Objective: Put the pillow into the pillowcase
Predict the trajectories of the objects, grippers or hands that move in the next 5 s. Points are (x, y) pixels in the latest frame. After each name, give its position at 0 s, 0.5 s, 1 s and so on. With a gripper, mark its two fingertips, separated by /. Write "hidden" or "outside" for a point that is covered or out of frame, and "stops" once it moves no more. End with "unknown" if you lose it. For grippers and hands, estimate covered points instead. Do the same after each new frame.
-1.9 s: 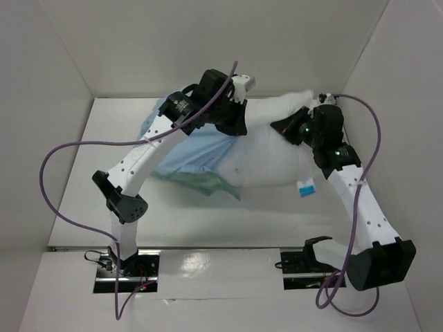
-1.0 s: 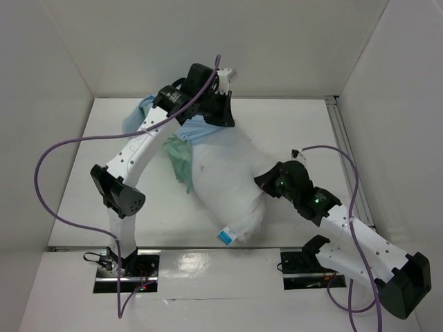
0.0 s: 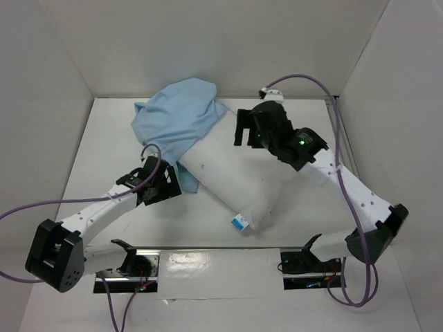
white pillow: (228, 163) (228, 163) (232, 153) (256, 108) (247, 148) (236, 166) (230, 175) (230, 173) (219, 174) (218, 157) (225, 161)
light blue pillowcase: (179, 124) (179, 124) (179, 122) (181, 117) (162, 147) (154, 168) (143, 160) (141, 159) (139, 155) (169, 126) (196, 123)
robot's left gripper: (159, 199)/(179, 192) (176, 188)/(189, 183) (193, 171)/(193, 171) (248, 122)/(248, 122) (243, 157)/(243, 157) (208, 126)/(220, 129) (189, 131)/(210, 133) (191, 125)/(208, 128) (197, 127)/(197, 127) (236, 124)/(236, 124) (247, 121)/(247, 121)
robot's right gripper: (237, 134)/(263, 135) (220, 163)/(243, 155) (222, 157)/(225, 156) (253, 87)/(253, 87) (237, 137)/(237, 137) (230, 163)/(230, 163) (247, 148)/(270, 150) (276, 172)/(293, 184) (256, 183)/(256, 183) (245, 163)/(245, 163) (249, 159)/(249, 159)

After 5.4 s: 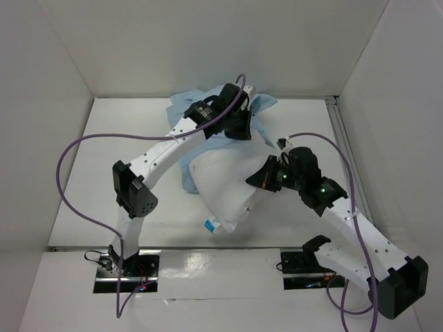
white pillow: (230, 170) (230, 158) (224, 164) (224, 151) (226, 160) (226, 164) (225, 165) (249, 106) (245, 141) (245, 147) (242, 156)
light blue pillowcase: (211, 128) (211, 135) (191, 150) (187, 123) (180, 125) (177, 126) (177, 126) (192, 110) (185, 119) (185, 126) (185, 132)
robot's left gripper: (251, 139)/(251, 139) (242, 119)/(242, 119) (238, 132)/(238, 132) (230, 123)/(234, 124) (173, 141)/(195, 139) (160, 204)/(180, 197) (183, 197)/(183, 197) (231, 126)/(231, 126) (228, 170)/(228, 170) (242, 139)/(242, 139) (229, 196)/(229, 196)
robot's right gripper: (247, 180)/(247, 180) (241, 147)/(241, 147) (234, 153)/(234, 153) (239, 154)/(239, 154) (251, 145)/(274, 147) (206, 165)/(229, 154) (213, 165)/(216, 164) (234, 84)/(234, 84) (234, 150)/(234, 150) (250, 90)/(250, 90) (236, 156)/(236, 156)

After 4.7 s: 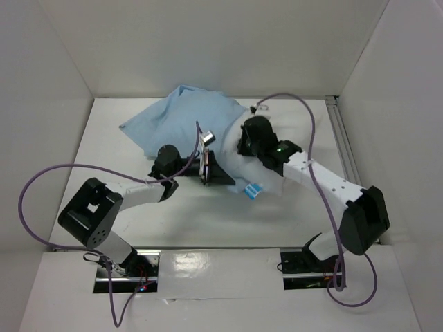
white pillow: (246, 145) (239, 163) (203, 184) (180, 189) (163, 192) (165, 185) (170, 176) (188, 160) (223, 148) (225, 159) (232, 170)
light blue pillowcase: (186, 128) (184, 135) (184, 135) (186, 133) (185, 132) (187, 130) (191, 124) (202, 109) (281, 142) (292, 154) (297, 153)
robot's left gripper: (235, 182)/(235, 182) (219, 175)/(222, 183) (192, 150)/(205, 151) (175, 167)/(194, 167) (165, 180)/(189, 181) (178, 178)/(178, 178) (177, 158)/(177, 158) (188, 133)/(188, 133) (218, 140)/(218, 140) (213, 155)/(232, 155) (159, 140)/(177, 135)
robot's right gripper: (239, 144)/(239, 144) (229, 159)/(229, 159) (197, 150)/(216, 146) (230, 177)/(231, 178) (214, 168)/(231, 169) (214, 180)/(232, 180) (211, 175)/(217, 176) (213, 138)/(213, 138) (246, 190)/(246, 190) (243, 173)/(264, 172) (224, 171)/(227, 170)

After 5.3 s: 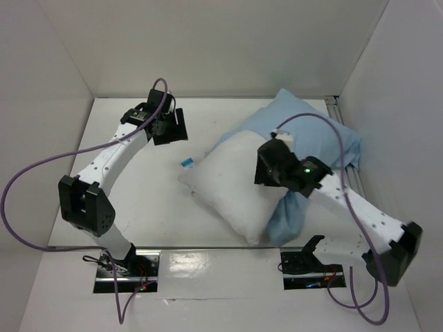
white pillow: (244, 178) (256, 187) (236, 180) (236, 185) (235, 190) (233, 191) (227, 181) (226, 143) (223, 154) (218, 165) (218, 166)
light blue pillowcase: (299, 149) (308, 151) (299, 153) (225, 146) (188, 142) (188, 142) (187, 139) (158, 143) (147, 147) (145, 152) (144, 154)
robot's left gripper: (170, 142)/(187, 138) (183, 159)/(199, 155) (146, 159)/(160, 150) (149, 174)/(164, 165) (170, 199)/(186, 193) (183, 205)/(191, 202) (188, 196)/(188, 196) (204, 162)/(204, 162) (207, 174)/(211, 173) (185, 143)/(196, 143) (180, 144)/(200, 147)
robot's right gripper: (256, 177)/(270, 178) (235, 151)/(258, 155) (221, 146)/(221, 146) (200, 186)/(200, 186) (215, 175)/(215, 175) (212, 172)/(212, 172) (205, 163)/(205, 163) (210, 108)/(210, 108) (201, 149)/(203, 149) (229, 134)/(252, 135) (266, 154)/(283, 164)

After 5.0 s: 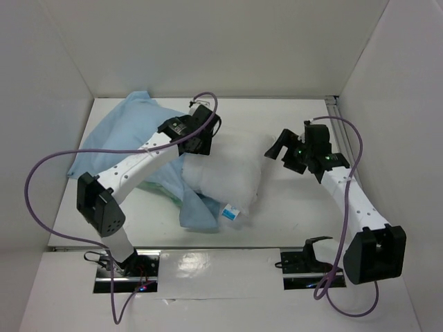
white pillow: (218, 166) (217, 165) (210, 163) (211, 150) (210, 159) (211, 162) (216, 164) (217, 165) (217, 164) (221, 115) (208, 136)
light blue pillowcase: (144, 154) (144, 154) (146, 153) (164, 148) (176, 132) (197, 125) (199, 126) (199, 126) (199, 127) (189, 111) (195, 133)
robot's left gripper: (180, 144)/(200, 147) (177, 141)/(180, 141) (207, 142)/(207, 142) (240, 128)/(240, 128) (248, 125)/(248, 125) (234, 160)/(234, 160) (155, 165)/(178, 160) (158, 199)/(179, 194) (180, 188)/(180, 188) (188, 129)/(188, 129) (189, 190)/(189, 190)
robot's right gripper: (266, 154)/(283, 164) (254, 159)/(268, 169) (230, 163)/(230, 163) (216, 148)/(216, 148) (218, 159)/(218, 159) (219, 172)/(219, 172) (225, 163)/(246, 164) (222, 178)/(245, 175) (216, 185)/(223, 185) (206, 103)/(206, 103) (198, 147)/(198, 147)

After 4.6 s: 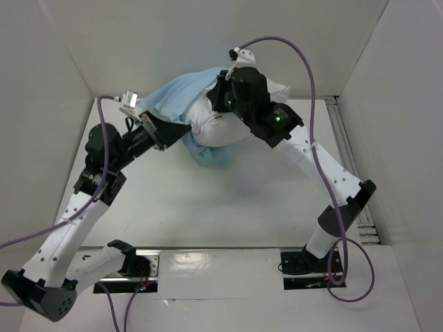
white pillow: (221, 109) (207, 140) (206, 157) (206, 159) (183, 159) (176, 163) (172, 165) (177, 152) (186, 148) (210, 153) (225, 156)
light blue pillowcase: (188, 109) (196, 136) (195, 140) (196, 141) (187, 140) (182, 141) (180, 141) (187, 139) (196, 140) (219, 144) (234, 149)
robot's left gripper: (191, 128)/(191, 128) (187, 193)/(187, 193) (163, 185)/(175, 180) (165, 186)/(179, 181) (174, 181)/(187, 180) (153, 193)/(175, 192) (175, 200)/(180, 200) (170, 157)/(170, 157) (176, 162)/(176, 162) (207, 159)/(207, 159) (227, 176)/(244, 179)
robot's right gripper: (208, 95)/(208, 95) (197, 145)/(197, 145) (187, 170)/(201, 166) (251, 146)/(264, 147) (209, 180)/(209, 180) (205, 185)/(224, 183) (203, 187)/(221, 188) (197, 179)/(210, 181) (209, 175)/(209, 175) (233, 195)/(233, 195) (246, 200)/(263, 198)

